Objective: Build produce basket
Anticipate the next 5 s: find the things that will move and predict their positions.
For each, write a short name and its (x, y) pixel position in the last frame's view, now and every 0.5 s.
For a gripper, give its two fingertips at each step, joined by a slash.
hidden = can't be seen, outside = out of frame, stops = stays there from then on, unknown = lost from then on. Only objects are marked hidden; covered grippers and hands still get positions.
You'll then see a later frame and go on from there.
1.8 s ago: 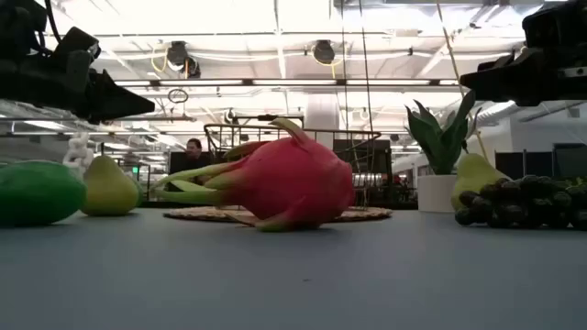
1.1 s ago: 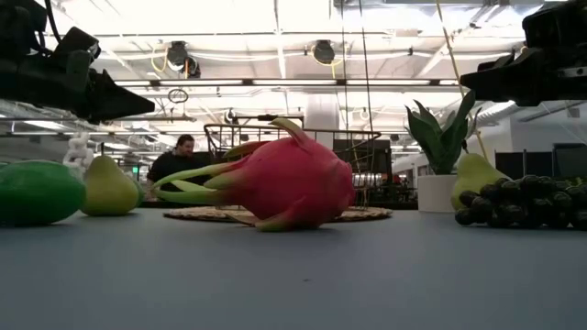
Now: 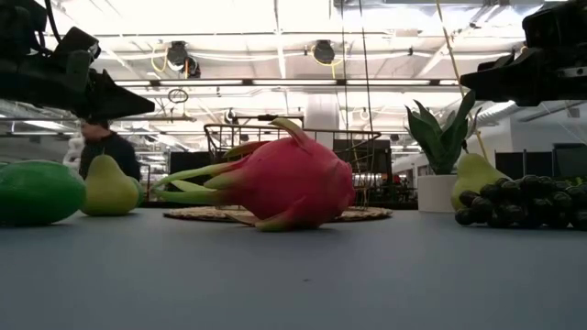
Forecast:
robot's left gripper: (156, 107)/(156, 105) (156, 107)/(156, 105) (156, 107)/(156, 105) (156, 107)/(156, 105) (156, 102)/(157, 99) (157, 92)/(158, 89) (153, 56)/(154, 51) (159, 50)/(160, 30) (165, 80)/(174, 65) (134, 124)/(155, 119) (98, 141)/(121, 139)
robot's right gripper: (468, 104)/(468, 104) (468, 104)/(468, 104) (468, 104)/(468, 104) (467, 44)/(467, 44) (451, 56)/(451, 56) (444, 48)/(443, 58) (470, 44)/(479, 54) (450, 13)/(454, 28) (428, 4)/(431, 20) outside/(439, 10) outside/(437, 12)

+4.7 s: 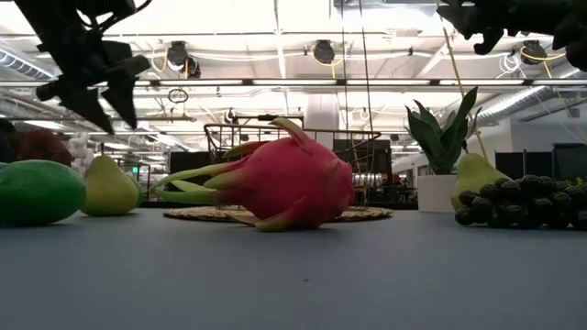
yellow-green pear: (109, 186) (109, 186) (109, 186) (109, 186) (110, 186) (110, 186) (116, 185) (129, 182) (170, 127) (218, 97) (239, 146)
robot's left gripper: (114, 134)/(137, 130) (98, 145)/(117, 145) (104, 147)/(108, 147) (105, 148)/(106, 148) (99, 149)/(109, 149) (102, 148)/(109, 148) (120, 144)/(121, 144) (134, 140)/(134, 140) (173, 84)/(173, 84) (211, 46)/(211, 46) (244, 126)/(244, 126)

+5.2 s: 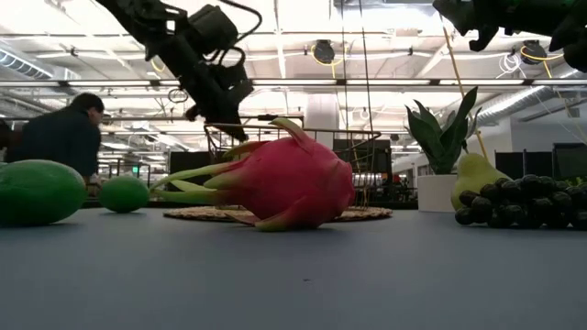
small green lime: (124, 194) (124, 194) (124, 194) (124, 194) (121, 194) (116, 194) (104, 194) (89, 194) (80, 193) (77, 193) (116, 181)
robot's left gripper: (247, 140)/(247, 140) (244, 141)/(250, 140) (207, 80)/(220, 79) (147, 158)/(173, 161) (138, 178)/(152, 183) (120, 189)/(126, 193) (98, 192)/(123, 197) (103, 186)/(112, 186) (85, 178)/(79, 184) (72, 193)/(59, 203) (99, 177)/(101, 187)

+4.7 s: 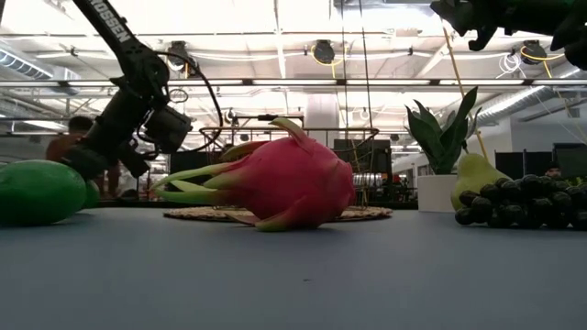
small green lime: (76, 192) (143, 173) (210, 153) (263, 138) hidden hidden hidden hidden hidden hidden hidden
robot's left gripper: (71, 194)/(61, 203) (133, 148)/(138, 155) (242, 101)/(253, 94) (269, 156)/(282, 155) (271, 175)/(281, 178) (262, 159)/(273, 160) (247, 82)/(267, 64) (219, 53)/(226, 21) (98, 143)/(108, 141) (60, 178)/(74, 181) (49, 200)/(66, 204)
robot's right gripper: outside/(434, 6) outside/(434, 6) outside/(434, 6) outside/(434, 6) outside/(434, 6) outside/(434, 6) outside/(433, 1) outside stops

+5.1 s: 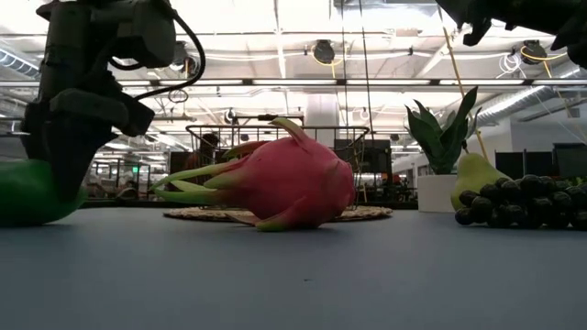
green mango: (35, 192) (105, 143) (175, 94) (235, 87) (283, 143) hidden hidden hidden hidden hidden hidden
robot's left gripper: (51, 201)/(67, 204) (101, 193)/(114, 190) (168, 96)/(177, 90) (258, 81)/(270, 77) (297, 152)/(309, 151) (296, 161)/(311, 162) (292, 98)/(306, 88) (306, 37)/(292, 11) (304, 142)/(291, 131) (308, 139)/(302, 133) (338, 181)/(343, 174)

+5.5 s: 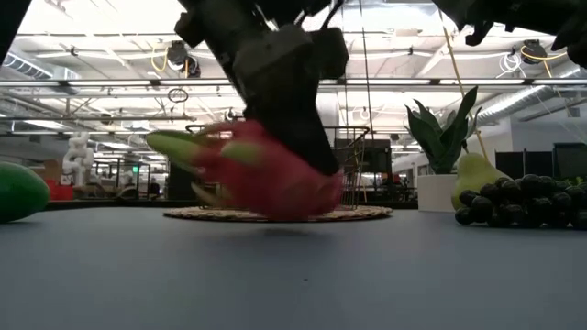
pink dragon fruit: (260, 171) (281, 147) (283, 69) (264, 53) (251, 116) (233, 146) (235, 152) stops
robot's left gripper: (329, 181)/(333, 171) (351, 151)/(360, 136) (346, 72)/(358, 47) (298, 48)/(310, 36) (290, 128)/(301, 126) (269, 154)/(278, 155) (284, 141)/(302, 138) (277, 61)/(294, 49) (183, 72)/(180, 53) (72, 114)/(61, 117) (28, 175)/(0, 187)

